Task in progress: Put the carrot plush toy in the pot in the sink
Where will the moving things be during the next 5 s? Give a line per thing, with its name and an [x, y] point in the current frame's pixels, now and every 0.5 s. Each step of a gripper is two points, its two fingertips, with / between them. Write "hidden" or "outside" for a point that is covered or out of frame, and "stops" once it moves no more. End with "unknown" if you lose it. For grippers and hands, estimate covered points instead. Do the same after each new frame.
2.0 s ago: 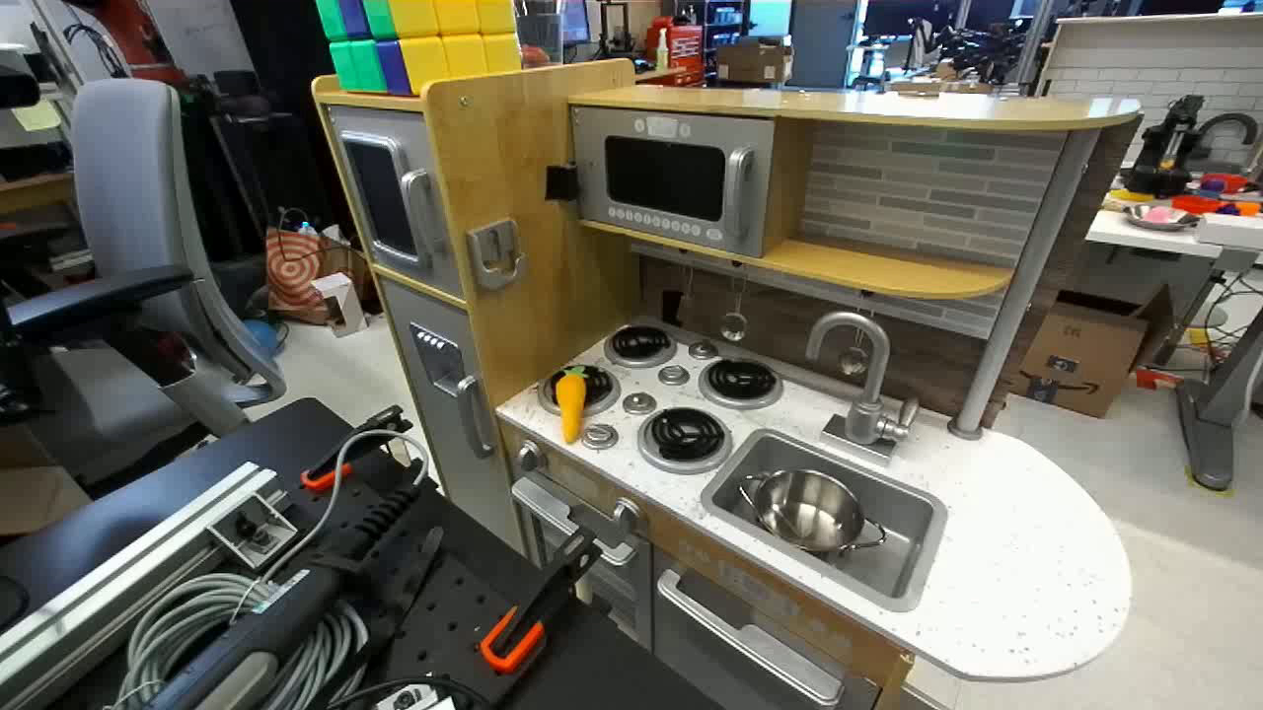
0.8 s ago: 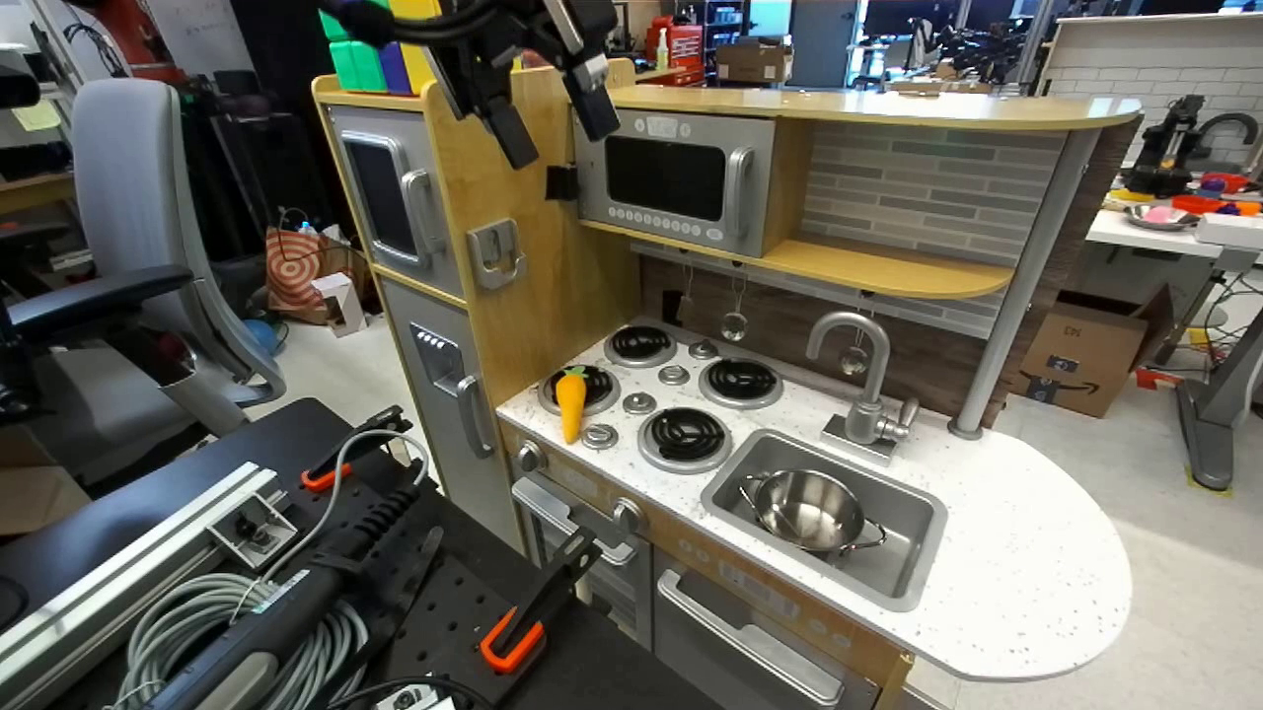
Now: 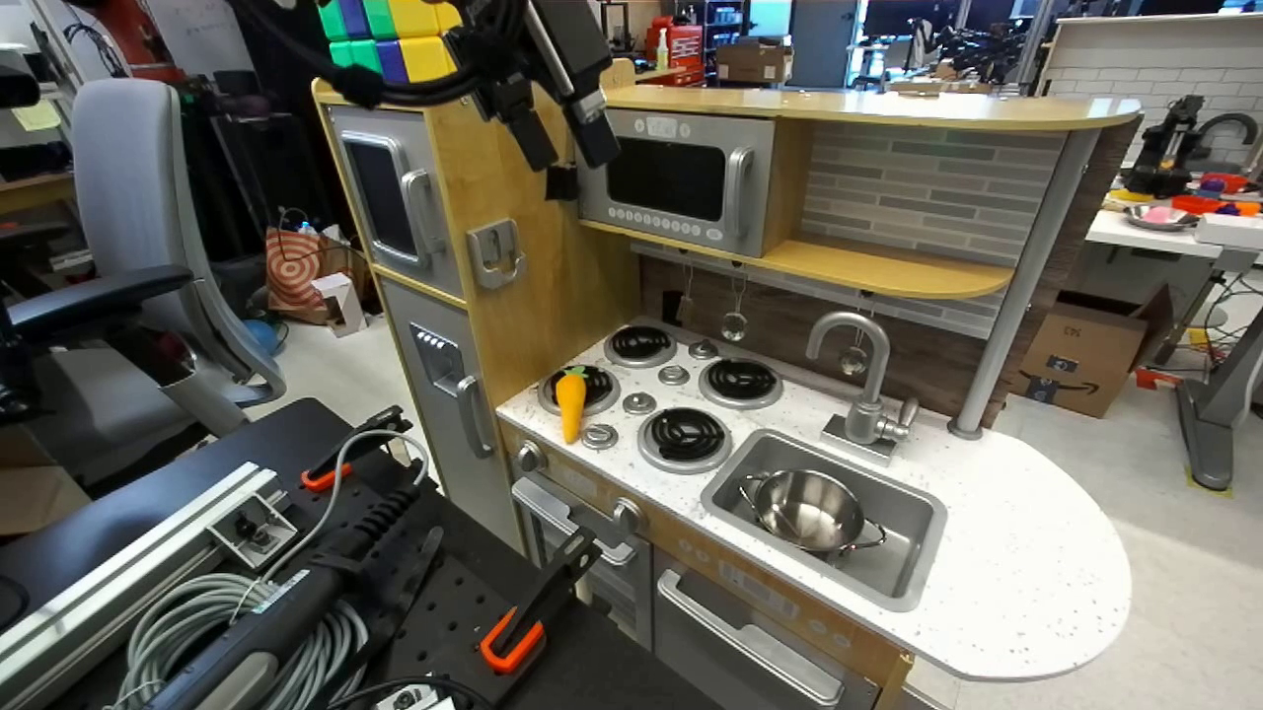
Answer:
gripper: [607, 158]/[552, 165] [576, 213]/[559, 181] [582, 247]/[557, 216] [635, 238]/[578, 208] [569, 267]/[516, 230] [571, 282]/[516, 248] [576, 327]/[515, 313] [605, 307]/[546, 313] [593, 352]/[538, 356] [590, 373]/[536, 376] [583, 388]/[538, 391]

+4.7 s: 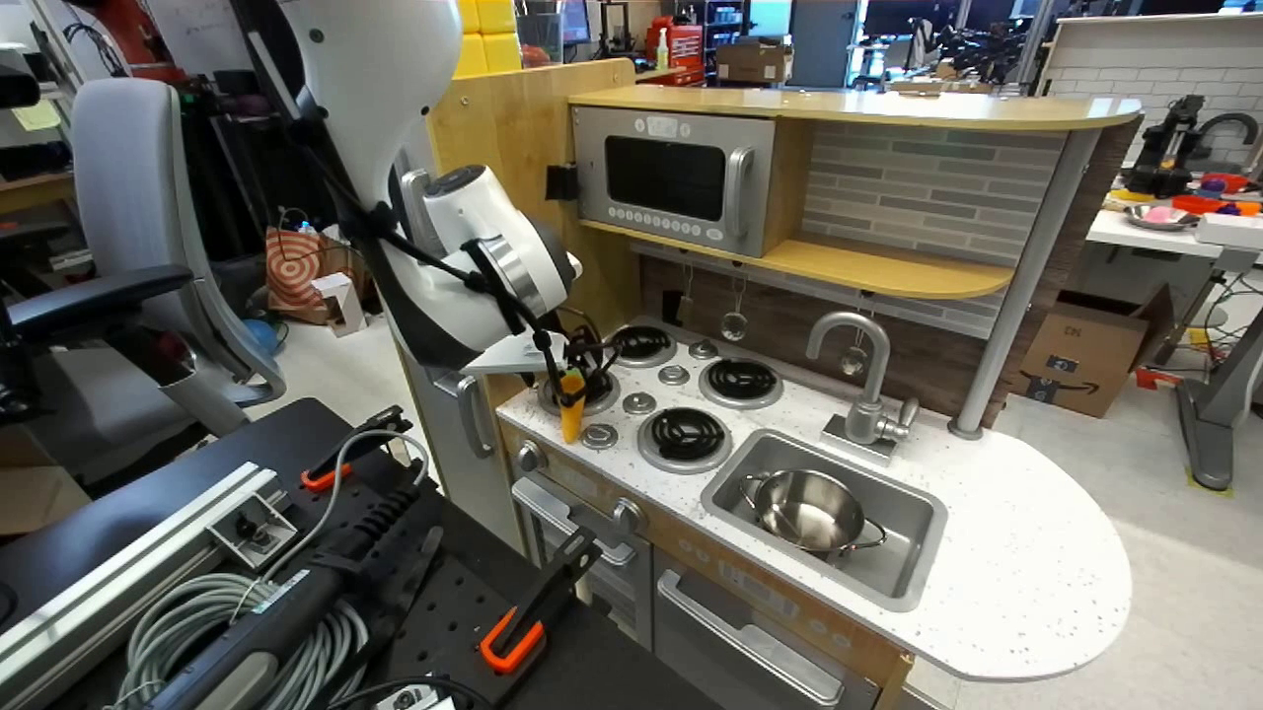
orange carrot plush toy: [572, 402] [579, 394] [586, 387] [719, 298] [752, 397] [816, 517] [849, 519] [854, 517] [853, 486] [840, 460] [830, 484]
gripper: [588, 377]/[535, 380] [579, 394]/[544, 396] [597, 379]/[587, 379] [730, 279]/[722, 280] [767, 382]/[759, 381] [826, 514]/[818, 510] [863, 522]/[858, 516] [867, 522]/[860, 513] [869, 494]/[865, 483] [848, 464]/[848, 457] [851, 477]/[850, 441]

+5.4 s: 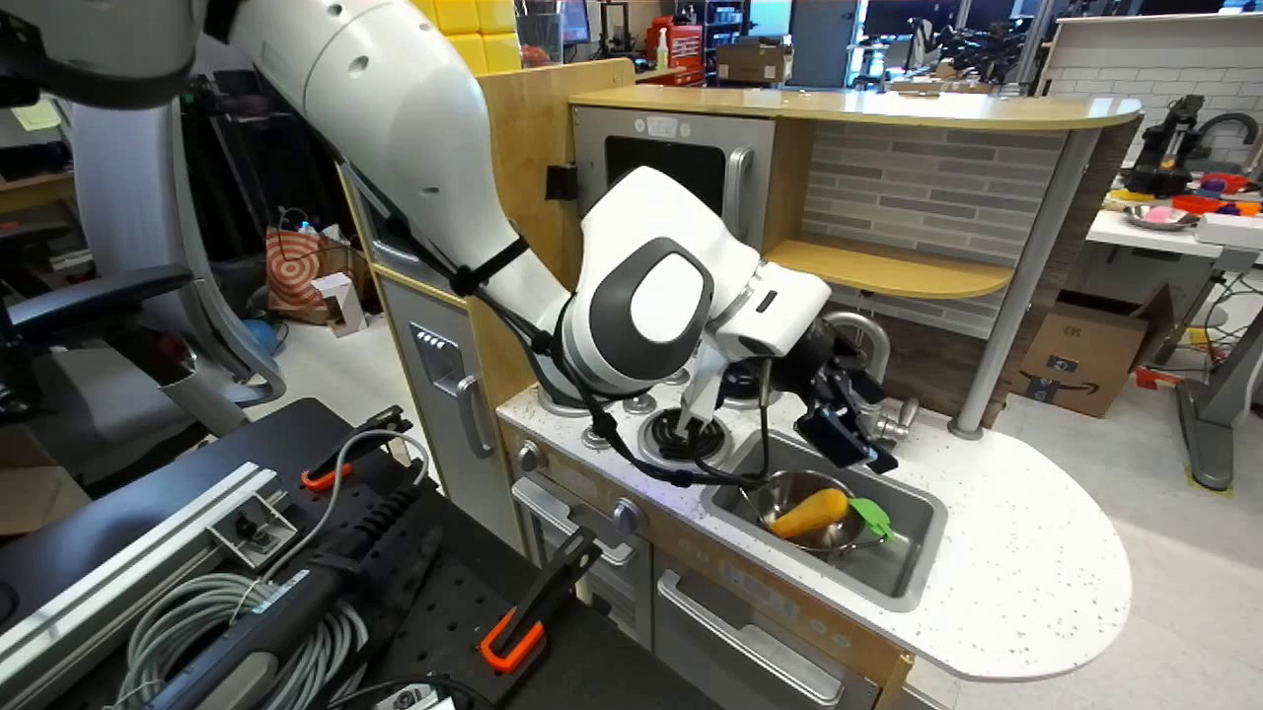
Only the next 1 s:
gripper: [884, 466]/[877, 403] [927, 442]/[907, 366] [936, 393]/[909, 315]

